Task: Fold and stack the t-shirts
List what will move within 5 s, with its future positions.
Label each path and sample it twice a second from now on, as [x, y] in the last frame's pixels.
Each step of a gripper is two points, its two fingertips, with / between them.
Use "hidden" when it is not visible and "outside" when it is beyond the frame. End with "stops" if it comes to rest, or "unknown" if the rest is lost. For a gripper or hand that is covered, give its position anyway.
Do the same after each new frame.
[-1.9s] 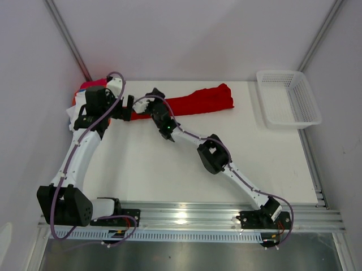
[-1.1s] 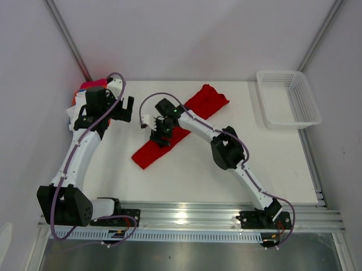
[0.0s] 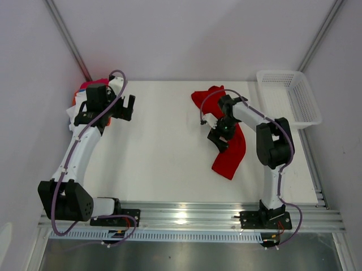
red t-shirt: [225, 129] [225, 130] [222, 128] [216, 122] [210, 119] [205, 120] [205, 120] [204, 120] [204, 120] [198, 125] [193, 129]
robot's left gripper: [113, 104]/[132, 110] [113, 104]/[132, 111] [113, 104]/[132, 110] [113, 105]/[132, 112] [113, 106]/[132, 112] [114, 106]/[133, 113] [116, 97]/[135, 103] [115, 87]/[135, 93] [115, 88]/[135, 94] [115, 88]/[134, 93] [115, 91]/[135, 96]
robot's right gripper: [221, 152]/[225, 141] [205, 136]/[212, 123] [210, 105]/[221, 93] [199, 92]/[207, 81] [189, 93]/[197, 81] [208, 68]/[223, 57] [242, 120]/[251, 106] [248, 141]/[256, 125] [232, 157]/[237, 140] [217, 167]/[220, 150] [202, 175]/[204, 157]

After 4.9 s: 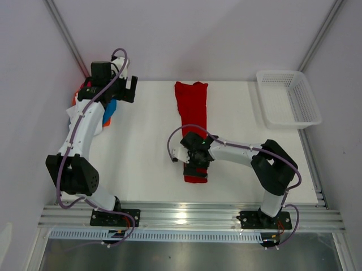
red t-shirt: [193, 129] [193, 129] [193, 129] [193, 129] [193, 129] [194, 131] [192, 143] [191, 136] [190, 128] [190, 126] [193, 123]
robot's left gripper: [115, 89]/[134, 95] [117, 93]/[136, 98] [115, 90]/[134, 96] [115, 90]/[135, 96] [116, 90]/[135, 96] [116, 90]/[135, 96] [116, 91]/[135, 97] [117, 92]/[136, 98] [118, 92]/[137, 98] [120, 93]/[138, 99] [120, 95]/[139, 101]
robot's right gripper: [201, 175]/[203, 157] [206, 163]/[209, 143] [208, 192]/[207, 172] [199, 198]/[198, 178] [194, 183]/[193, 165] [201, 174]/[201, 174] [193, 185]/[193, 185] [195, 140]/[195, 140] [191, 122]/[191, 122] [193, 127]/[198, 113] [195, 124]/[200, 110]

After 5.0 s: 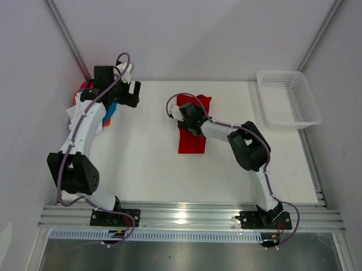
red t-shirt: [193, 123] [192, 123] [192, 123] [193, 122] [193, 122] [187, 151] [182, 165] [181, 154] [177, 144] [169, 139] [168, 146]
robot's left gripper: [120, 95]/[139, 101] [120, 94]/[138, 100] [134, 101]/[151, 108] [131, 99]/[148, 106] [130, 98]/[147, 104] [130, 98]/[147, 105] [130, 98]/[147, 105] [130, 98]/[147, 105] [130, 100]/[148, 107] [134, 102]/[151, 110] [140, 106]/[154, 115]
robot's right gripper: [195, 124]/[201, 110] [194, 117]/[201, 102] [196, 179]/[195, 162] [192, 163]/[193, 147] [196, 145]/[196, 142] [189, 181]/[189, 181] [186, 178]/[186, 178] [190, 149]/[190, 149] [188, 136]/[188, 136] [172, 137]/[172, 137] [176, 161]/[176, 161]

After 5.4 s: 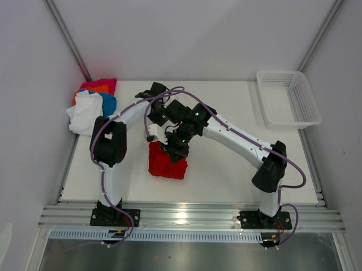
red t-shirt: [167, 159] [168, 164] [165, 159] [162, 149] [159, 143] [159, 156] [159, 166] stops
robot's left gripper: [148, 114]/[159, 126] [149, 122]/[158, 135] [147, 118]/[157, 131] [150, 114]/[161, 125] [151, 120]/[162, 127] [147, 121]/[158, 128] [126, 98]/[140, 101] [120, 90]/[135, 93] [121, 92]/[136, 95] [123, 94]/[137, 97] [123, 97]/[138, 100]
robot's right gripper: [172, 163]/[172, 163] [175, 161]/[175, 161] [171, 147]/[171, 147] [168, 142]/[168, 142] [165, 127]/[165, 127] [164, 139]/[164, 139] [163, 150]/[163, 150] [159, 149]/[159, 149] [159, 152]/[159, 138] stops

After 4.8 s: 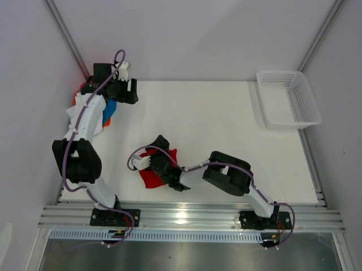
red t-shirt: [158, 167] [159, 165] [161, 162] [158, 164] [157, 164] [157, 164] [157, 154] [158, 130] stops
robot's left gripper: [123, 97]/[138, 100] [122, 98]/[137, 101] [121, 98]/[136, 101] [122, 98]/[137, 101] [122, 99]/[137, 102] [116, 102]/[133, 108] [95, 89]/[116, 94] [95, 93]/[115, 98] [101, 94]/[122, 100] [144, 150]/[151, 169] [151, 161]/[153, 180]
robot's right gripper: [159, 151]/[160, 138] [163, 143]/[163, 129] [164, 116]/[167, 102] [165, 158]/[163, 145] [163, 154]/[163, 139] [166, 121]/[176, 102] [164, 165]/[162, 149] [165, 136]/[167, 122] [154, 112]/[164, 94] [204, 88]/[220, 76] [206, 95]/[221, 84]

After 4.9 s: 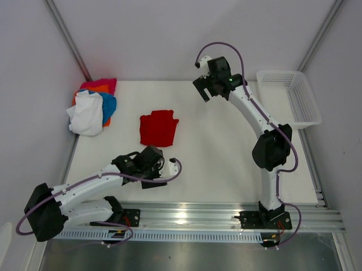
red t-shirt: [158, 128] [158, 128] [160, 122] [164, 114] [165, 114] [167, 111] [168, 102] [152, 91] [130, 85] [115, 82] [101, 80]
robot's left gripper: [149, 161]/[152, 181] [151, 145]/[154, 162] [148, 116]/[154, 132] [153, 112]/[157, 128] [153, 123]/[152, 140] [161, 108]/[159, 124] [162, 107]/[162, 107] [150, 88]/[150, 88] [119, 84]/[119, 84] [105, 92]/[105, 92] [98, 78]/[98, 78]
robot's right gripper: [206, 95]/[222, 84] [207, 97]/[222, 86] [209, 96]/[225, 85] [217, 92]/[233, 82] stops

